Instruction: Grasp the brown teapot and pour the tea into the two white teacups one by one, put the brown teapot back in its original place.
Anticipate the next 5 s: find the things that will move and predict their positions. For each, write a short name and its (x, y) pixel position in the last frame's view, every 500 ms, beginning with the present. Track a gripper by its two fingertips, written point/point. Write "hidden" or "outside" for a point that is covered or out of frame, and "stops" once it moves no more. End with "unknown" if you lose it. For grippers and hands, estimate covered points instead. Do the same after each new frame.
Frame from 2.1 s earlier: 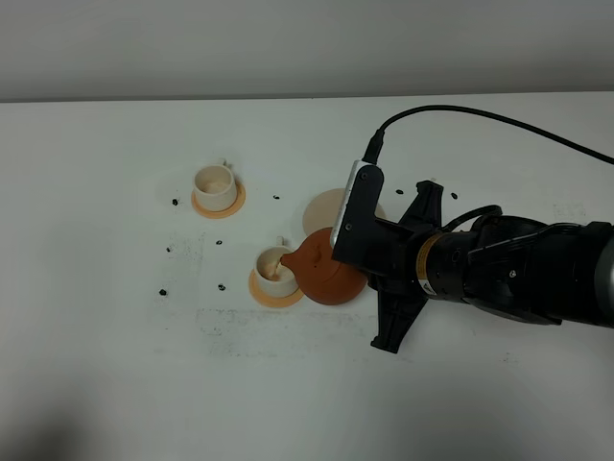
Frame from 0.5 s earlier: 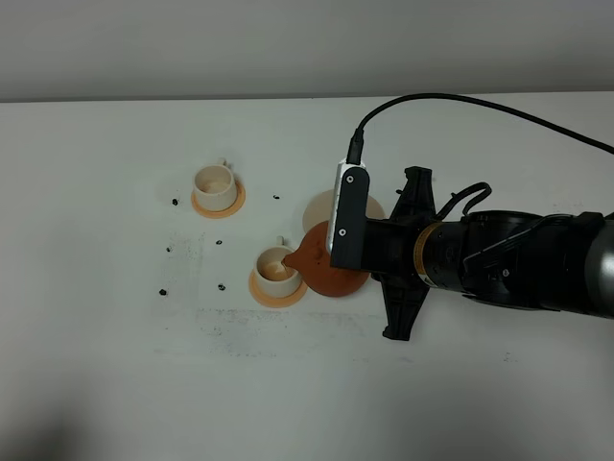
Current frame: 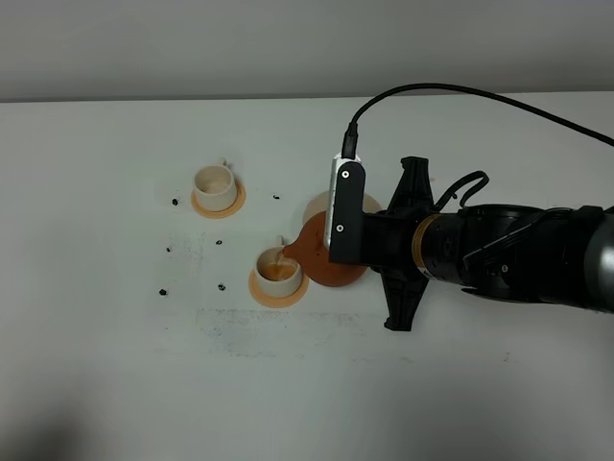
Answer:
brown teapot: (331, 249) (331, 248) (332, 247) (333, 246) (334, 245) (335, 244) (335, 244) (334, 244) (336, 227) (342, 231) (350, 254)
black robot gripper: (366, 257)/(367, 245) (366, 256)/(367, 243) (367, 255)/(367, 242) (368, 253)/(368, 240) (369, 252)/(368, 239) (370, 251)/(368, 238) (370, 251)/(368, 238) (369, 251)/(368, 238) (372, 236)/(374, 223) (375, 244)/(381, 233) (380, 274)/(388, 263)

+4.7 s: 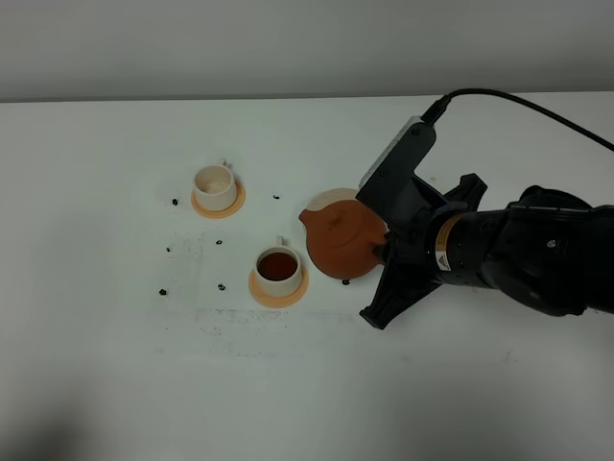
brown teapot: (345, 239) (353, 262) (358, 281) (354, 261) (331, 201) (301, 172) (276, 175) (263, 172) (260, 166) (258, 165) (261, 173)
black robot gripper: (377, 255)/(385, 244) (381, 284)/(390, 274) (382, 307)/(392, 296) (379, 283)/(389, 272) (358, 217)/(367, 205) (329, 186)/(337, 174) (303, 186)/(309, 175) (291, 183)/(296, 172) (289, 178)/(293, 167) (288, 177)/(291, 165) (291, 183)/(293, 171)

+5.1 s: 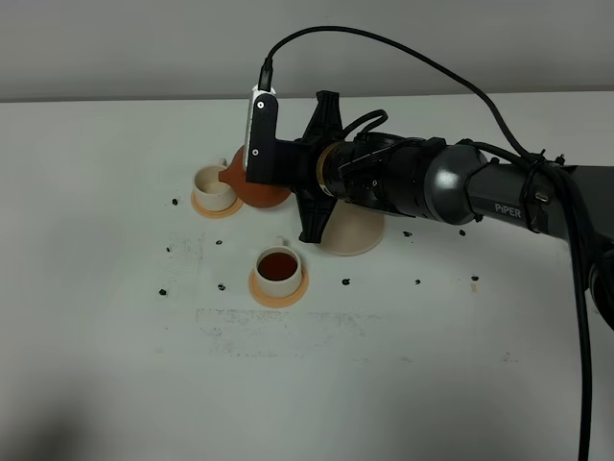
brown teapot: (262, 175) (260, 170) (258, 165) (260, 166) (259, 161) (258, 156) (258, 153) stops
black robot gripper: (292, 184)/(294, 173) (290, 180)/(290, 169) (289, 174)/(289, 162) (291, 174)/(291, 162) (290, 169)/(290, 157) (290, 164)/(289, 152) (290, 161)/(288, 149) (290, 159)/(288, 148) (288, 157)/(286, 146) stops

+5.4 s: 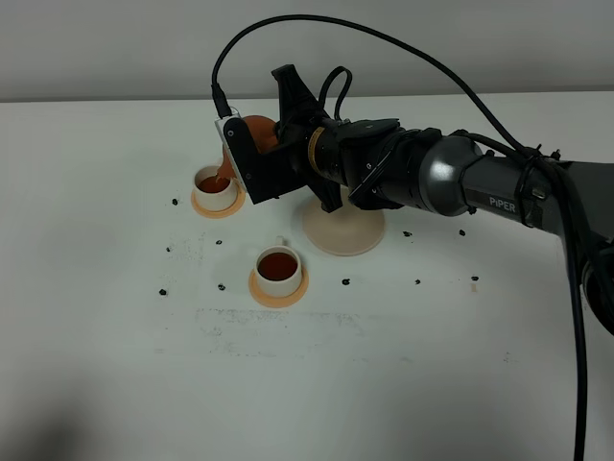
brown teapot: (254, 151) (254, 151) (255, 150) (257, 148) (257, 148) (257, 148) (255, 136) (245, 122) (184, 174) (187, 187) (195, 197)
black robot gripper: (286, 155)/(282, 144) (286, 155)/(282, 144) (287, 154)/(282, 143) (289, 151)/(284, 140) (289, 151)/(284, 140) (289, 151)/(284, 140) (288, 141)/(285, 130) (279, 132)/(280, 121) (216, 184)/(222, 173) (217, 198)/(224, 186) (223, 208)/(230, 197)

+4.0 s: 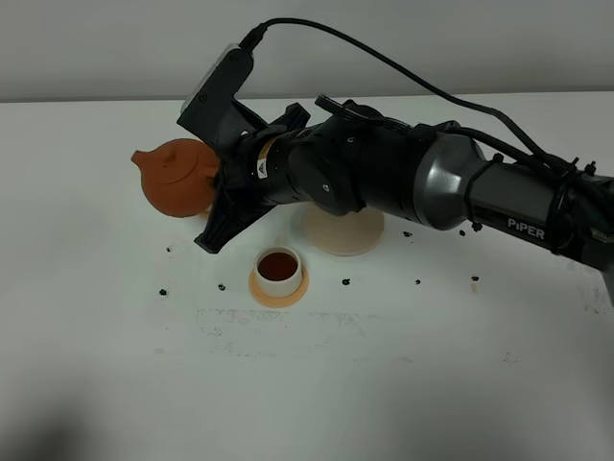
brown teapot: (179, 178) (187, 188) (195, 198) (255, 179) (331, 191) (348, 201) (347, 209) stops
black robot gripper: (211, 188)/(218, 177) (217, 199)/(224, 187) (223, 209)/(231, 198) (281, 197)/(289, 187) (351, 216)/(361, 207) (364, 227)/(375, 219) (362, 233)/(373, 225) (356, 236)/(376, 222) (348, 223)/(374, 204) outside outside

